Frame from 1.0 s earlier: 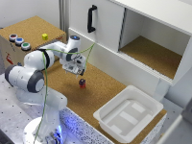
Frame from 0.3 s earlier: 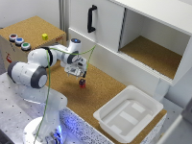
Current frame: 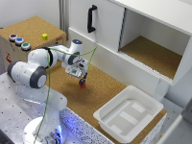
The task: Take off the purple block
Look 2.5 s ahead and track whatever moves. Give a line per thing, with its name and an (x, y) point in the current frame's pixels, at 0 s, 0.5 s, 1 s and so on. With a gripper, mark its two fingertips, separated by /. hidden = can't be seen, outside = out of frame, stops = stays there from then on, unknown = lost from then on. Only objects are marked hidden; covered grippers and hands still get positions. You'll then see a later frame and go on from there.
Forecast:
dark purple block: (82, 82) (84, 83) (91, 87) (95, 89) stops
gripper: (77, 75)/(72, 73) (78, 77)/(78, 77) (89, 82)/(89, 82) (89, 81)/(89, 81) (89, 81)/(81, 78) (88, 82)/(78, 78)

